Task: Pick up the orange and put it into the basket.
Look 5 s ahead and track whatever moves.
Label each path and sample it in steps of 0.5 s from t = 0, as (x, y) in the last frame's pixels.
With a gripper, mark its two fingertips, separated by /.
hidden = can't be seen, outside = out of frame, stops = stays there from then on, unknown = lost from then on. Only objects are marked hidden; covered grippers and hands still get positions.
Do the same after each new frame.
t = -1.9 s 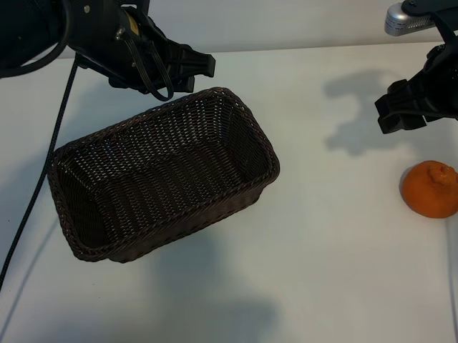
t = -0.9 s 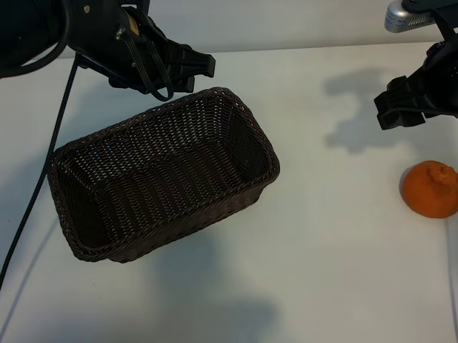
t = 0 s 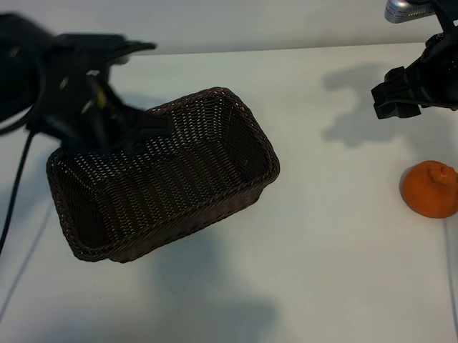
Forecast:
dark brown wicker basket: (163, 175) (163, 175) (163, 175) (163, 175) (163, 175) (163, 175) (164, 175) (165, 176) (166, 172) (180, 153) (201, 128)
robot's left gripper: (108, 143)/(144, 144) (26, 175)/(64, 163) (49, 199)/(86, 184) (51, 225)/(88, 210) (52, 218)/(85, 201) (61, 224)/(93, 208) (70, 227)/(98, 212) (80, 219)/(98, 209) (70, 184)/(87, 172) (76, 160)/(92, 147) (95, 134)/(109, 121)

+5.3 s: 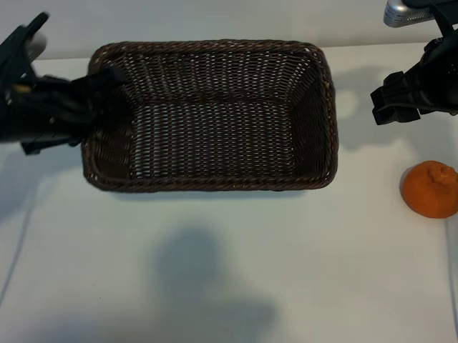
dark brown wicker basket: (210, 116) (244, 108) (268, 114) (270, 122) (270, 125) (271, 127) stops
robot's left gripper: (111, 116)/(126, 104) (152, 106)/(166, 95) (186, 113)/(200, 102) (186, 123)/(199, 113) (184, 127)/(203, 113) (175, 120)/(207, 103) (146, 109)/(181, 97) (79, 111)/(120, 107) outside outside outside

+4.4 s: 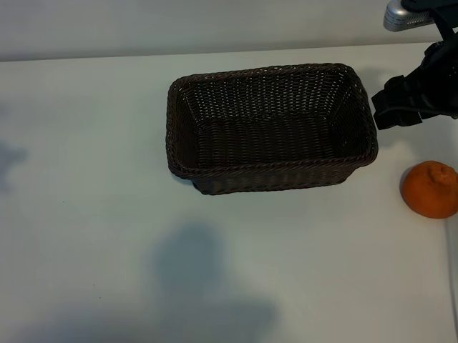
orange: (432, 189) (432, 189) (432, 189) (432, 189) (432, 189) (432, 189) (432, 189) (432, 190) (435, 189) (443, 163) (456, 98)
robot's right gripper: (382, 121)/(418, 112) (382, 122)/(419, 113) (382, 122)/(419, 114) (382, 122)/(418, 113) (388, 124)/(425, 116) (432, 143)/outside (438, 162)/outside (420, 174)/(455, 173) (433, 185)/(442, 185) (444, 161)/(450, 161) outside

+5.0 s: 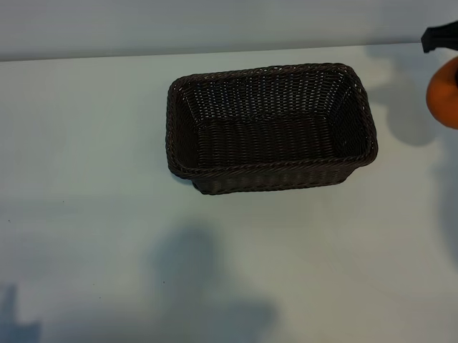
orange: (457, 93) (395, 103) (333, 113) (308, 135) (303, 139) stops
robot's right gripper: outside (378, 79)/(384, 78) (310, 89)/(315, 88) (303, 129)/(308, 127) (291, 125)/(312, 119) (279, 72)/(311, 64) (413, 9)/(450, 5) outside outside outside outside

